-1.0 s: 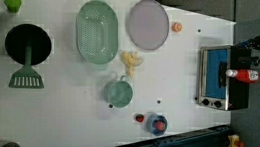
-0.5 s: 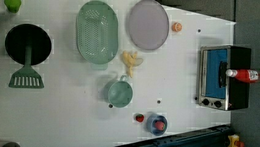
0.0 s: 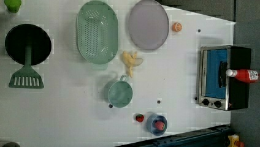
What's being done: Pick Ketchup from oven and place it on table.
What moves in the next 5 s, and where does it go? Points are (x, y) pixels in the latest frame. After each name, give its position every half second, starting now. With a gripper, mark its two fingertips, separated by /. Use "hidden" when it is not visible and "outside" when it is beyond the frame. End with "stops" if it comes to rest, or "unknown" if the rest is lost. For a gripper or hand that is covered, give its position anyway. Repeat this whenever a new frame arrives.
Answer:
red ketchup bottle: (244, 76) (244, 76) (244, 76) (244, 76) (246, 75) (248, 74) (249, 73) (247, 67) (244, 62) (215, 69) (182, 77)
black robot gripper: outside outside outside (249, 69)/(250, 86) (250, 68)/(250, 86) (250, 67)/(250, 86) (251, 66)/(251, 85) (245, 58)/(249, 77) (239, 51)/(248, 68) (207, 57)/(221, 71) (175, 70)/(188, 79)

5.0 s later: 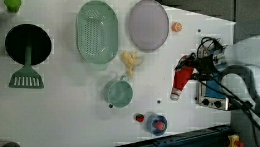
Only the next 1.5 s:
red ketchup bottle: (182, 76) (175, 83) (168, 84) (167, 84)
black robot gripper: (175, 69)/(189, 78) (171, 75)/(182, 85) (172, 69)/(181, 83) (213, 50)/(220, 69)

